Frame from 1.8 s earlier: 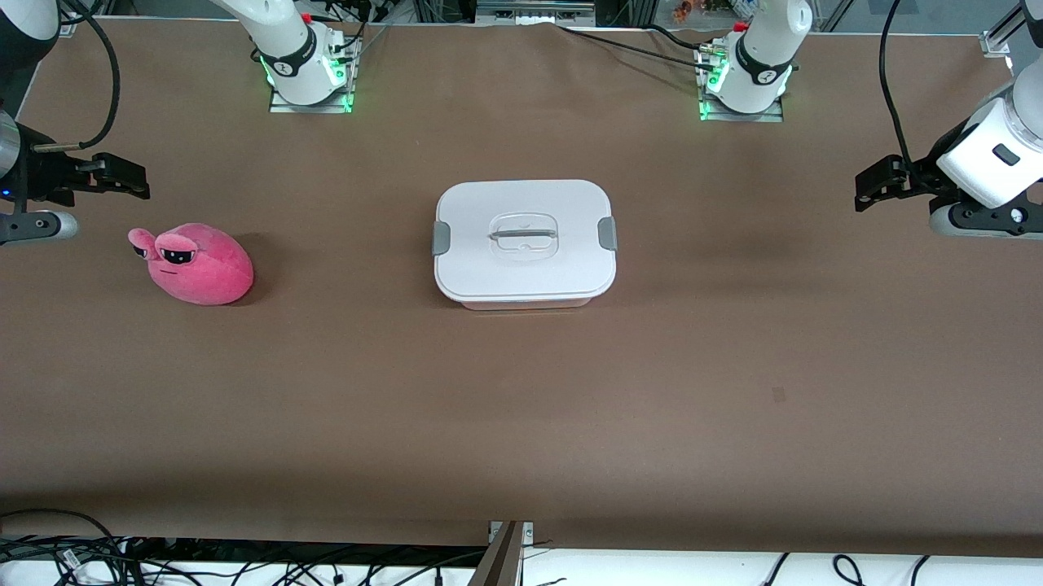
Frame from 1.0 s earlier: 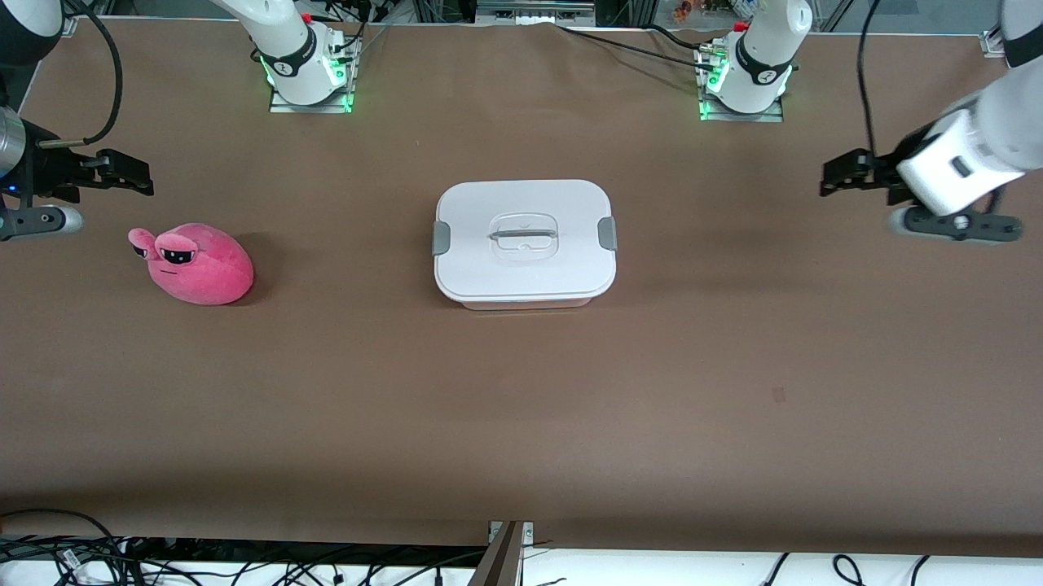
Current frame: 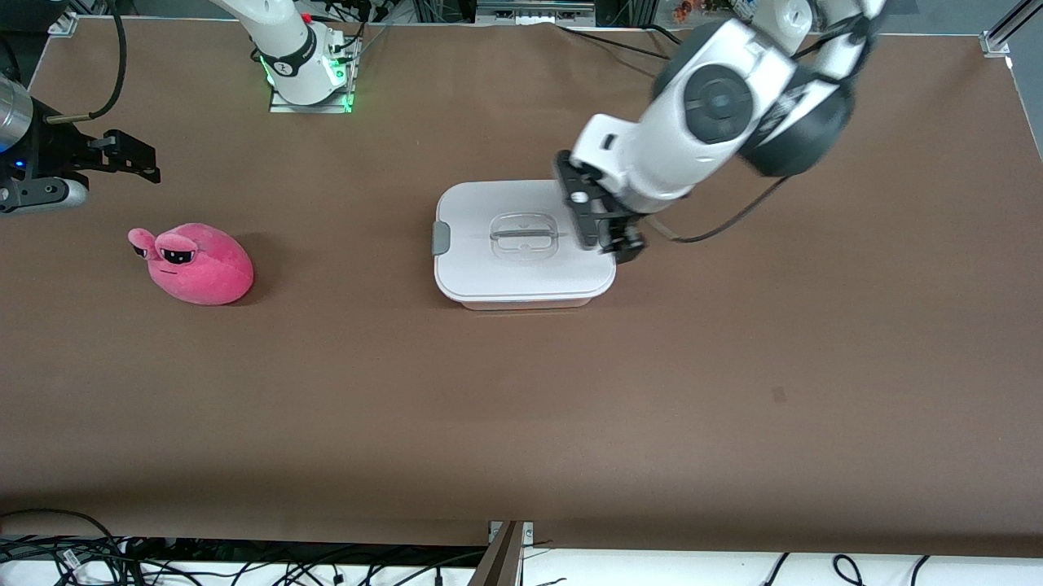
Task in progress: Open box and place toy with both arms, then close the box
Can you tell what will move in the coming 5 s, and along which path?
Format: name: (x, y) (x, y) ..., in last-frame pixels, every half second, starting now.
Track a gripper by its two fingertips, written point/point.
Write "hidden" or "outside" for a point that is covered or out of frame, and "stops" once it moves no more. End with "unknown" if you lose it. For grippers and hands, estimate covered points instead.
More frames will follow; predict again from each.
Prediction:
white box lid with grey clips: (525, 239) (525, 239) (525, 239) (525, 239) (574, 242) (663, 246) (755, 252) (805, 269) (819, 277) (831, 285) (830, 284)
robot's left gripper: (592, 195)/(610, 248) (547, 224)/(551, 271) (533, 215)/(535, 259) (525, 225)/(525, 236) (526, 226)/(526, 230) (582, 194)/(582, 198) (757, 243)/(757, 247) (855, 268)/(855, 272) (849, 277)/(849, 281) (840, 276)/(839, 280) (839, 275)/(839, 280)
robot's right gripper: (89, 185)/(155, 177) (84, 188)/(151, 180) (77, 205)/(143, 200) (75, 222)/(140, 217) (71, 221)/(136, 216) (80, 221)/(144, 213) (98, 232)/(152, 229) (111, 209)/(160, 208) (130, 215)/(176, 215) (137, 233)/(184, 233) (142, 241)/(186, 240)

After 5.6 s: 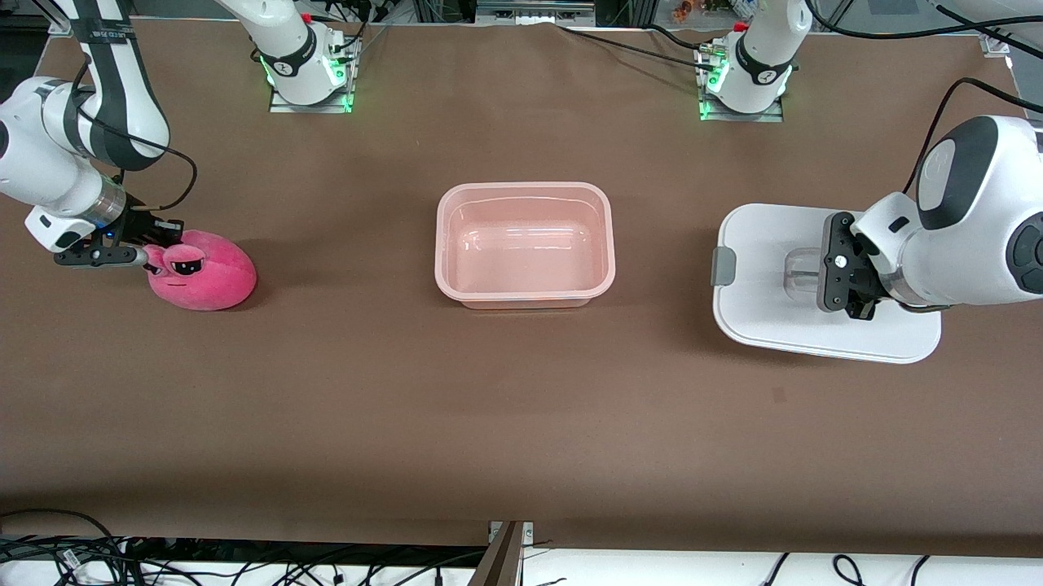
pink plush toy: (200, 270) (198, 276) (212, 275) (292, 255) (390, 215) (447, 200) (469, 210) (472, 223) (477, 241) (492, 250) (517, 254)
robot's right gripper: (174, 248)/(179, 248) (171, 257)/(173, 257) (173, 255)/(175, 254) (258, 233)/(261, 232) (376, 183)/(378, 181) (435, 171)/(437, 169) (466, 184)/(467, 182) (469, 204)/(469, 202) (475, 223)/(475, 221) (492, 234)/(493, 232) (521, 253)/(527, 236)

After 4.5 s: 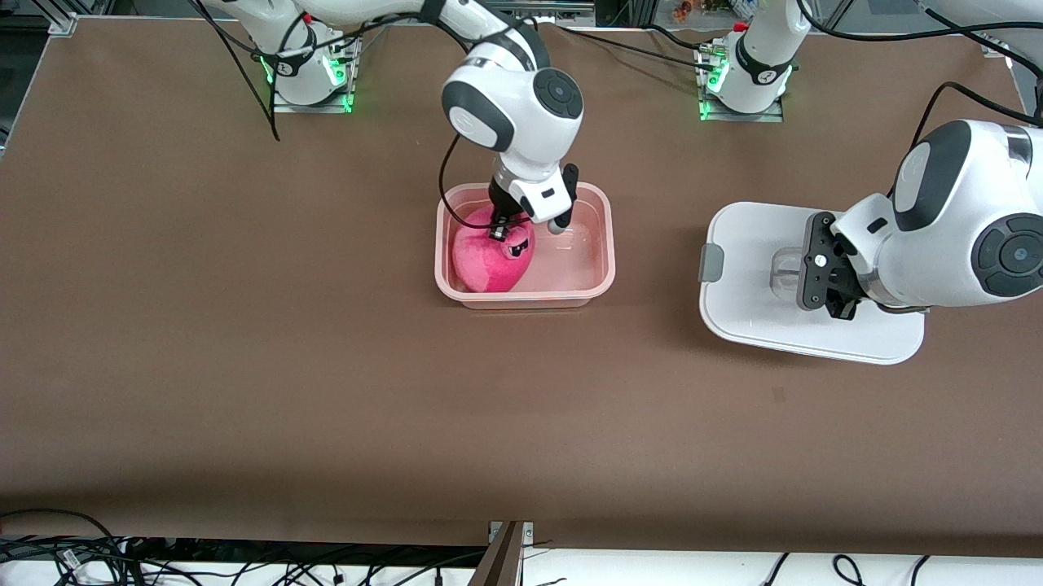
white box lid with grey clips: (815, 283) (812, 283) (781, 277) (748, 270) (695, 262) (566, 238) (523, 237) stops
pink plush toy: (492, 251) (518, 254) (527, 254) (535, 255) (541, 256) hidden hidden hidden hidden hidden hidden
robot's left gripper: (821, 275)/(821, 279) (821, 276)/(820, 280) (825, 276)/(824, 280) (824, 275)/(823, 279) (709, 257)/(708, 261) (561, 220)/(560, 224) (520, 223)/(520, 227) (521, 233)/(521, 236) stops
robot's right gripper: (493, 234)/(494, 232) (522, 253)/(529, 235) (538, 260)/(561, 226) (432, 284)/(480, 252) (247, 247)/(310, 231) (126, 191)/(192, 188) (116, 193)/(183, 192) (116, 199)/(183, 198) stops

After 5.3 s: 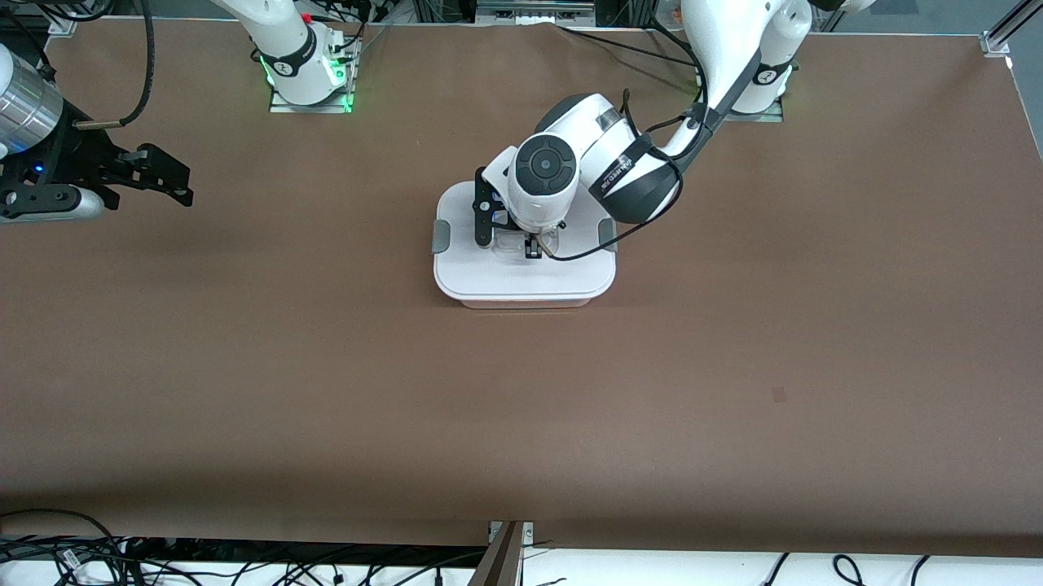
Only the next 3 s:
robot's left gripper: (531, 225)/(531, 235) (551, 181)/(556, 226) (723, 206)/(762, 258) (845, 243)/(905, 282) (855, 226)/(925, 231) (836, 193)/(903, 194) (841, 212)/(907, 209)

